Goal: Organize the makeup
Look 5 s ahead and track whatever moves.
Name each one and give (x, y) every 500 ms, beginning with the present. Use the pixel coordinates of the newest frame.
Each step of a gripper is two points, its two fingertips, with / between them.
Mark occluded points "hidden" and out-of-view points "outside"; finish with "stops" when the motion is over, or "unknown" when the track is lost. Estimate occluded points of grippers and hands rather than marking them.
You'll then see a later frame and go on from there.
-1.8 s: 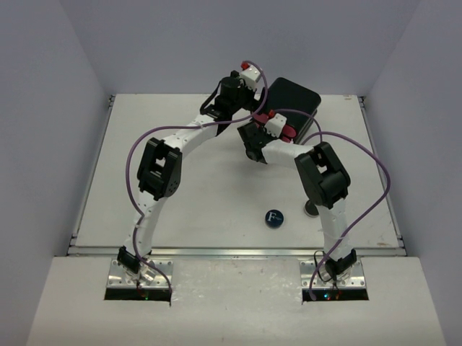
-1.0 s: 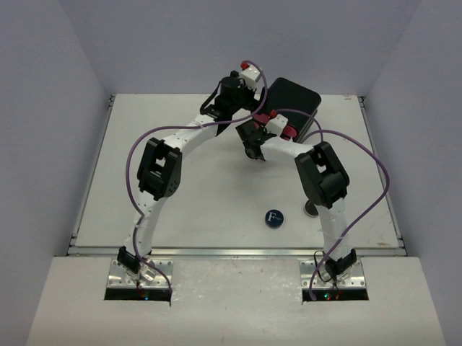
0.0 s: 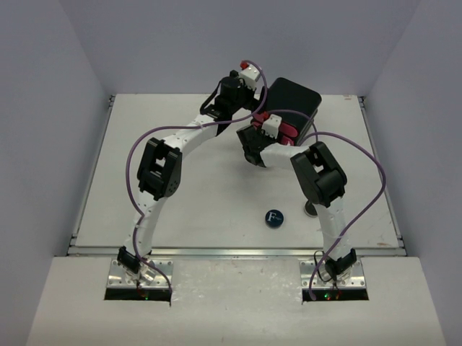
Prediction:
pink drawer with black knob: (279, 130) (279, 130) (279, 130) (279, 130) (281, 134) (276, 147) (274, 153) stops
robot's left gripper: (248, 85)/(267, 98) (247, 85)/(266, 98) (247, 85)/(266, 98) (247, 85)/(266, 98) (247, 85)/(266, 98) (246, 86)/(265, 98) (242, 88)/(262, 100) (218, 80)/(240, 92) (177, 114)/(199, 125) (175, 126)/(197, 138) (176, 128)/(197, 139)
robot's right gripper: (268, 142)/(278, 146) (265, 144)/(277, 147) (267, 141)/(276, 143) (270, 143)/(275, 145) (271, 152)/(277, 154) (266, 166)/(271, 168) (260, 172)/(279, 177) (245, 178)/(268, 172) (308, 189)/(333, 195) (303, 203)/(327, 210) (309, 208)/(323, 213)

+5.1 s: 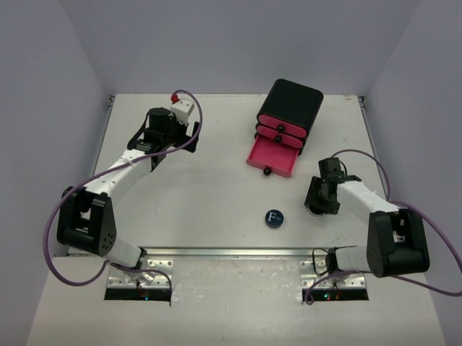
small black-lidded jar: (316, 208) (316, 193) hidden hidden hidden hidden (261, 155) stops
robot's left gripper: (176, 128)/(197, 139) (176, 128)/(197, 139) (176, 130)/(198, 141) (177, 133)/(198, 144) (177, 133)/(198, 144) (178, 133)/(198, 144) (178, 133)/(199, 144) (178, 133)/(199, 144) (178, 135)/(199, 146) stops
robot's right gripper: (309, 207)/(323, 212) (299, 181)/(315, 183) (258, 150)/(272, 150) (259, 152)/(273, 154) (254, 150)/(274, 154) (254, 148)/(276, 150) (263, 188)/(285, 184) (265, 225)/(287, 220) (265, 223)/(280, 219) (261, 174)/(277, 172) (270, 161)/(285, 161)

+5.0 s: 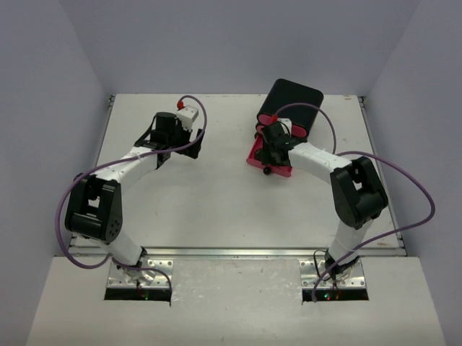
pink drawer with black knob: (273, 156) (273, 156) (272, 156) (272, 156) (272, 156) (272, 156) (272, 156) (272, 156) (272, 155) (273, 153) (276, 146)
robot's left gripper: (179, 137)/(200, 148) (180, 138)/(200, 149) (180, 138)/(200, 149) (177, 138)/(197, 149) (156, 147)/(178, 161) (146, 161)/(170, 174) (147, 159)/(170, 172) (147, 160)/(171, 172) (148, 160)/(171, 173) stops
robot's right gripper: (270, 161)/(285, 161) (270, 161)/(287, 163) (268, 160)/(289, 163) (267, 155)/(289, 157) (262, 170)/(283, 170) (257, 182)/(276, 184) (256, 185)/(273, 190) (260, 174)/(273, 179) (262, 171)/(272, 175) (264, 171)/(270, 173) (269, 163)/(275, 164)

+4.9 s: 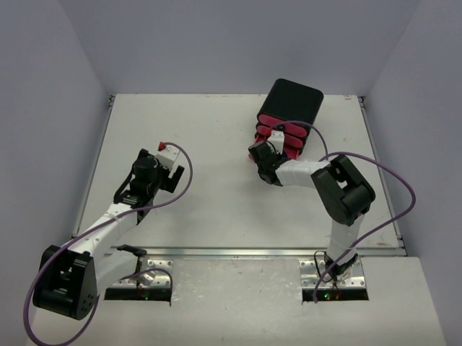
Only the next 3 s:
pink drawer with black knob: (275, 149) (281, 136) (281, 130) stops
robot's left gripper: (149, 163)/(172, 175) (149, 163)/(172, 175) (150, 163)/(172, 176) (150, 162)/(172, 175) (145, 159)/(168, 172) (127, 174)/(151, 183) (122, 171)/(147, 179)
robot's right gripper: (268, 165)/(274, 166) (275, 152)/(280, 152) (270, 142)/(283, 142) (268, 144)/(286, 143) (271, 166)/(294, 164) (331, 188)/(353, 202) (329, 189)/(349, 205)

